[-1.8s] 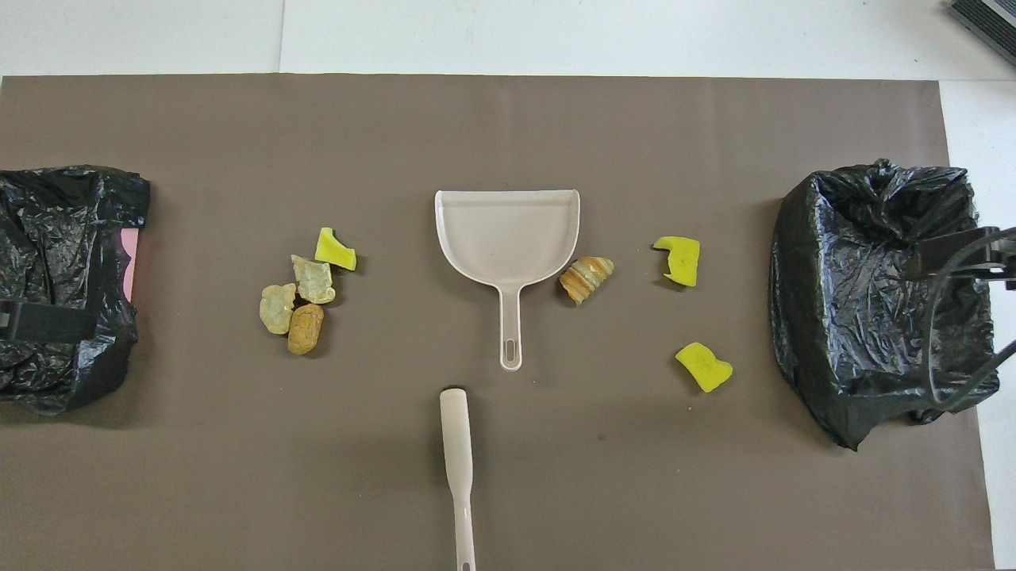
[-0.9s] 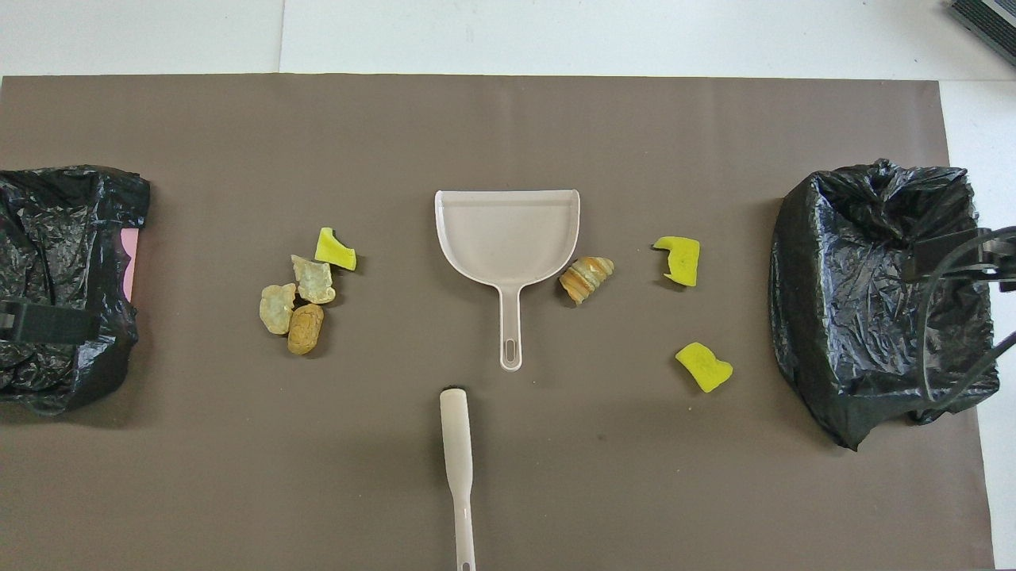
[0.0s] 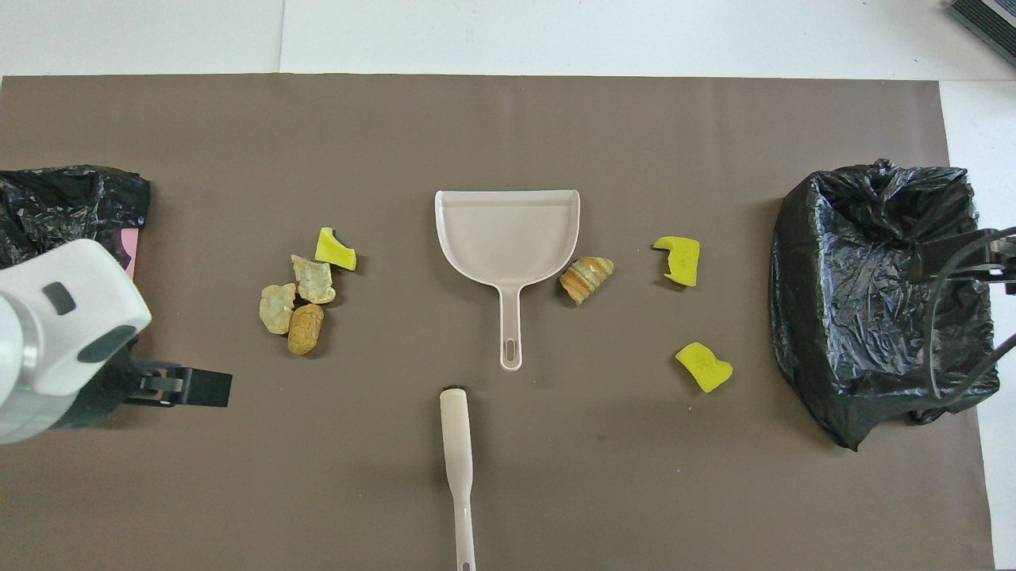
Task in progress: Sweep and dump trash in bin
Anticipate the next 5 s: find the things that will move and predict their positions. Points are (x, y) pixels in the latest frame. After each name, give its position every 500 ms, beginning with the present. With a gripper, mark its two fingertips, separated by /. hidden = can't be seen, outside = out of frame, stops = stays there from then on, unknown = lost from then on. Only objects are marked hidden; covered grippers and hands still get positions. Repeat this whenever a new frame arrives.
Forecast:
beige hand brush: (459, 479) (459, 479) (459, 479) (459, 479) (459, 479) (458, 478) (456, 476) (421, 457) (360, 422) (293, 387) (234, 363)
robot's left gripper: (228, 395)/(136, 388) (349, 456)/(267, 452) (427, 485)/(352, 483) (488, 522)/(422, 519) (499, 534)/(437, 532) (483, 528)/(442, 529) (465, 519)/(449, 520) (435, 495)/(418, 497) (373, 471)/(355, 474) (285, 417)/(267, 422) (223, 390)/(205, 397)
robot's right gripper: (1010, 281)/(918, 272) outside/(931, 283) (943, 279)/(855, 277) (794, 242)/(717, 248) (658, 243)/(589, 245) (578, 252)/(514, 249) (536, 288)/(476, 283) (556, 322)/(497, 322) (546, 338)/(494, 341) (530, 331)/(495, 334) (527, 330)/(498, 332)

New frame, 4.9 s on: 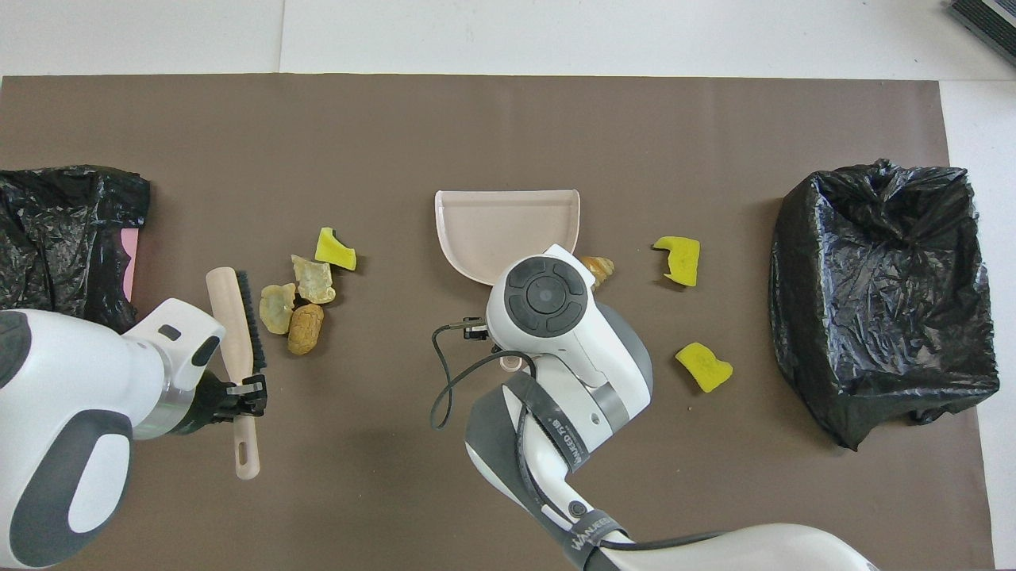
beige dustpan: (508, 251) (508, 251) (505, 239) (502, 234) (493, 260) (485, 291) (486, 314) (475, 322) stops
beige hand brush: (238, 365) (210, 353) (236, 347) (260, 341) (259, 338) (260, 339) (308, 349) (398, 373) (400, 353) (310, 288) (279, 241)
pale food chunk: (313, 279) (313, 279) (321, 277) (328, 276) (330, 276) (330, 276) (347, 271) (384, 259) stops
pale food chunk: (278, 306) (278, 306) (287, 305) (296, 305) (300, 305) (302, 307) (338, 315) (430, 326) (440, 321) (453, 320) (461, 322)
brown nugget: (305, 328) (305, 328) (313, 330) (320, 332) (323, 333) (325, 332) (357, 344) (436, 370) (462, 368) (470, 369) (476, 370)
robot's left gripper: (229, 393)/(211, 399) (239, 382)/(222, 387) (266, 381)/(250, 385) (275, 379)/(259, 382) (268, 376)/(251, 380) (272, 379)/(256, 382) (318, 387)/(302, 390) (413, 410)/(397, 412) (430, 413)/(413, 413) (315, 330)/(297, 330) (263, 279)/(245, 277)
robot's right gripper: (526, 330)/(498, 332) (524, 327)/(504, 328) (525, 312)/(505, 314) (554, 322)/(535, 331) (571, 329)/(559, 345) (586, 323)/(581, 342) (578, 310)/(576, 330) (559, 316)/(559, 335) (560, 315)/(559, 335) (568, 318)/(567, 337) (574, 318)/(573, 338)

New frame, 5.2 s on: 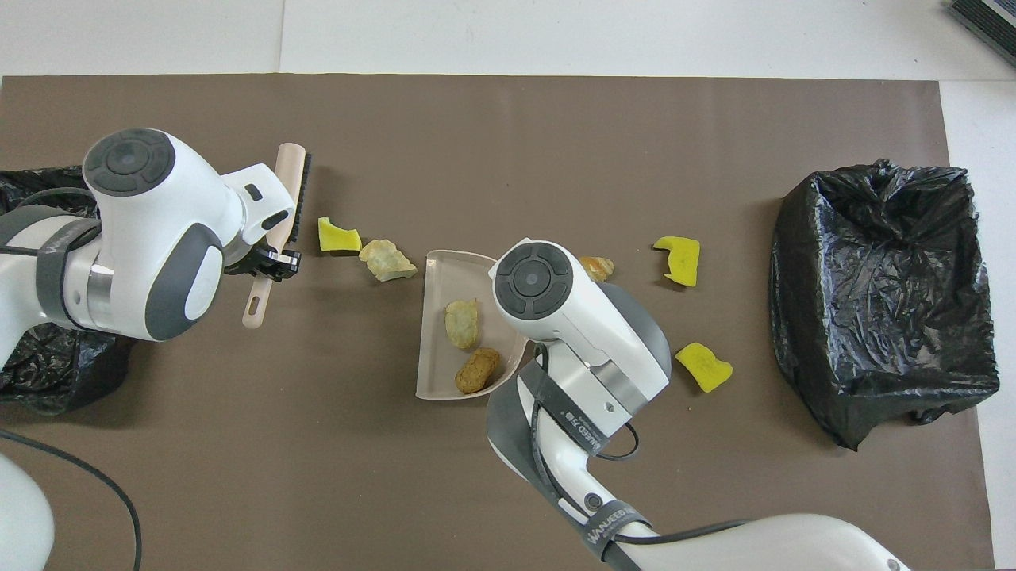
beige dustpan: (481, 327) (481, 326) (488, 323) (494, 316) (500, 301) (488, 301) (476, 316) (478, 320) (468, 324) (468, 322) (470, 312)
beige hand brush: (278, 230) (344, 272) (386, 326) (410, 352) (414, 346) (386, 318) (325, 346) (355, 371) (417, 401) (417, 404) (415, 389)
yellow sponge scrap: (338, 236) (381, 238) (428, 285) (455, 301) (452, 293) (428, 294) (364, 301) (383, 313) (443, 333) (447, 332) (450, 315)
pale food chunk: (386, 260) (398, 272) (431, 327) (442, 348) (429, 337) (411, 326) (402, 338) (406, 342) (449, 370) (448, 367) (444, 350)
pale food chunk: (462, 322) (460, 322) (478, 323) (489, 318) (490, 305) (477, 306) (463, 319) (467, 325) (463, 324) (467, 319) (474, 300)
brown nugget: (478, 370) (478, 369) (487, 368) (494, 361) (498, 346) (488, 347) (479, 360) (481, 364) (484, 358) (485, 356) (485, 347)
robot's left gripper: (276, 273)/(259, 270) (337, 313)/(322, 308) (386, 374)/(372, 369) (413, 395)/(396, 393) (419, 391)/(403, 390) (391, 357)/(374, 358) (335, 383)/(318, 386) (359, 408)/(343, 410) (424, 442)/(407, 441) (419, 456)/(403, 455) (427, 430)/(409, 431)
robot's right gripper: (574, 318)/(573, 338) (574, 318)/(573, 338) (580, 318)/(579, 338) (586, 312)/(585, 331) (595, 295)/(593, 315) (580, 293)/(579, 313) (570, 302)/(570, 321) (572, 306)/(572, 325) (563, 310)/(563, 329) (564, 310)/(565, 329) (564, 301)/(564, 320)

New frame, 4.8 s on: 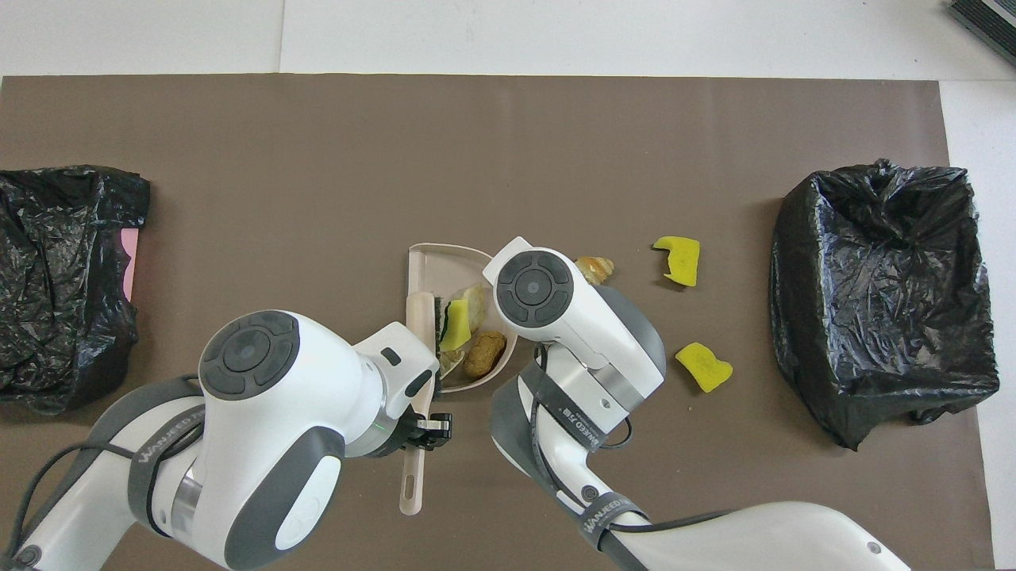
beige dustpan: (468, 319) (476, 297) (497, 265) (591, 250) (724, 259) (853, 293) (932, 297) (954, 288) (957, 287) (989, 297) (987, 295)
beige hand brush: (419, 397) (398, 369) (287, 317) (256, 317) (368, 376) (449, 430) (482, 454) (491, 462) (495, 467) stops
yellow sponge scrap: (456, 325) (441, 292) (463, 254) (555, 236) (687, 238) (818, 270) (893, 275) (897, 263) (861, 247) (857, 243) (867, 246)
pale food chunk: (446, 358) (441, 331) (460, 300) (549, 286) (686, 297) (829, 330) (918, 333) (933, 320) (891, 320) (869, 329) (868, 330)
pale food chunk: (473, 308) (476, 281) (500, 249) (591, 232) (718, 236) (848, 263) (929, 264) (938, 255) (881, 276) (845, 309) (845, 317)
brown nugget: (484, 352) (488, 334) (511, 306) (607, 293) (743, 301) (885, 326) (973, 322) (987, 312) (945, 318) (916, 328) (910, 328)
robot's left gripper: (428, 439)/(410, 440) (419, 415)/(401, 417) (306, 367)/(285, 371) (267, 362)/(246, 366) (374, 416)/(354, 419) (473, 468)/(456, 470) (494, 494)/(477, 496) (505, 506)/(488, 507) (508, 502)/(491, 504) (520, 492)/(472, 499) (453, 388)/(397, 408)
robot's right gripper: (564, 307)/(564, 326) (568, 295)/(566, 314) (600, 266)/(599, 286) (695, 244)/(695, 264) (827, 242)/(831, 263) (969, 257)/(979, 278) outside outside outside outside outside

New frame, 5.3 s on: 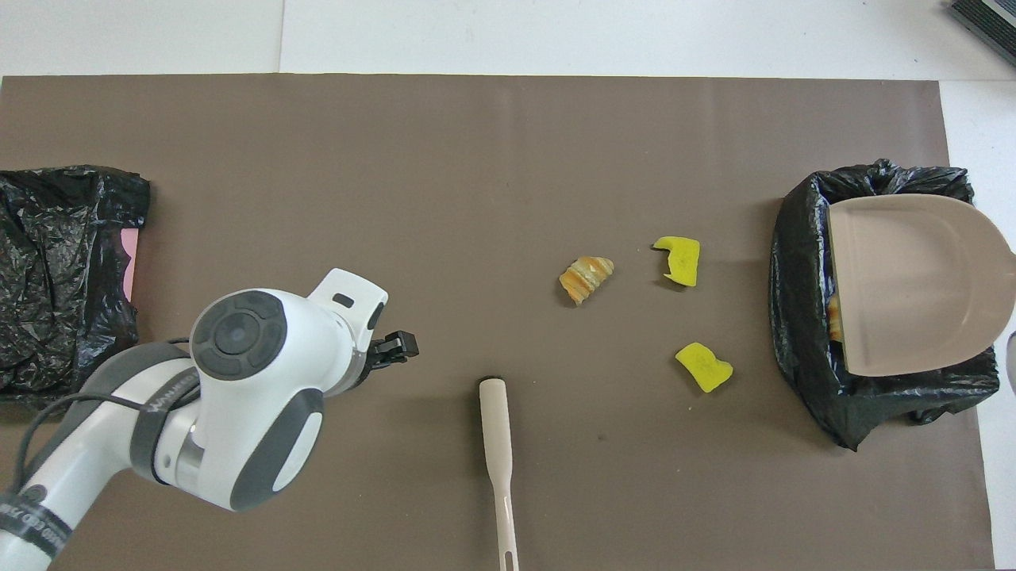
beige dustpan: (930, 282) (828, 262) (718, 237) (633, 217) (554, 222) (493, 206) stops
robot's left gripper: (398, 353)/(339, 374) (273, 332)/(205, 341) (178, 319)/(103, 319) (137, 305)/(50, 303) (139, 300)/(54, 299) (140, 300)/(55, 299) (140, 300)/(55, 299) (145, 268)/(59, 268) (222, 189)/(143, 198) (382, 200)/(311, 216) (495, 234)/(432, 249)
robot's right gripper: outside (965, 248)/(966, 272) (831, 263)/(824, 284) (716, 289)/(700, 303) (587, 319)/(567, 323) (506, 295)/(486, 296) (513, 292)/(475, 293) (538, 316)/(477, 320) (535, 387)/(471, 393) (540, 475)/(479, 483) (527, 509)/(479, 516)

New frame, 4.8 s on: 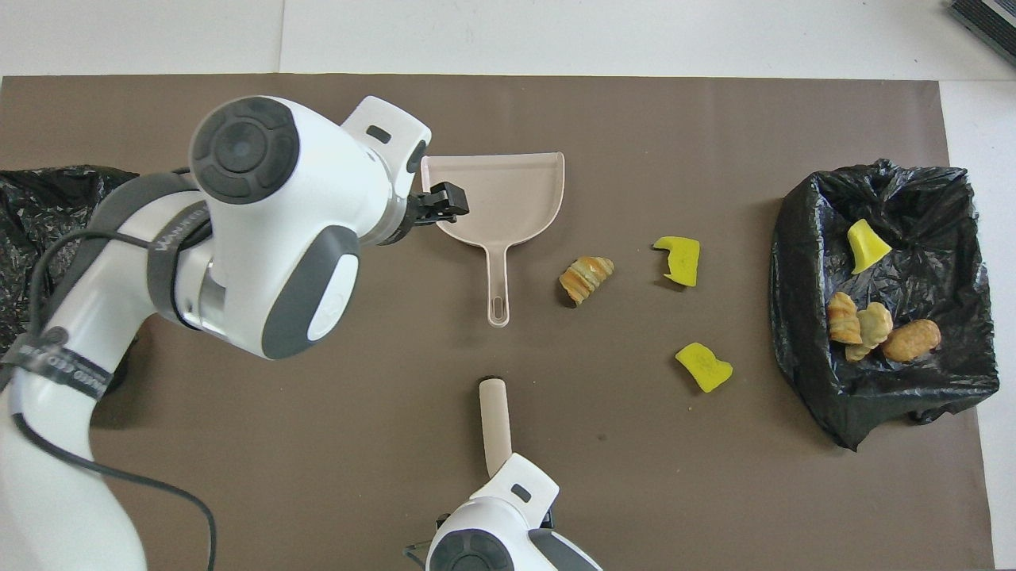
beige dustpan: (494, 213) (494, 213) (494, 213) (494, 214) (481, 213) (463, 204) (437, 242) (416, 289) (419, 311) stops
beige hand brush: (498, 473) (498, 470) (515, 457) (583, 422) (664, 425) (731, 436) (700, 406) (631, 370) (542, 351) (565, 335) (667, 320)
striped croissant piece: (586, 279) (586, 279) (586, 279) (586, 279) (586, 279) (586, 279) (586, 279) (576, 275) (535, 256) (516, 244) (516, 244)
yellow heart-shaped scrap: (703, 366) (703, 366) (703, 366) (703, 366) (703, 366) (703, 366) (665, 352) (602, 334) (508, 321) (485, 316) (490, 309)
robot's left gripper: (453, 213)/(388, 232) (505, 249)/(445, 263) (518, 270)/(461, 282) (511, 271)/(468, 280) (499, 276)/(480, 281) (448, 275)/(428, 271) (365, 289)/(347, 274) (330, 329)/(321, 309) (338, 348)/(331, 328) (340, 354)/(332, 335) (350, 356)/(341, 338)
robot's right gripper: (531, 506)/(473, 515) (514, 511)/(491, 514) (520, 494)/(504, 495) (592, 459)/(574, 458) (675, 459)/(657, 455) (733, 470)/(716, 463) (709, 446)/(692, 440) (634, 408)/(618, 404) (536, 389)/(521, 387) (548, 380)/(531, 378) (682, 345)/(665, 345)

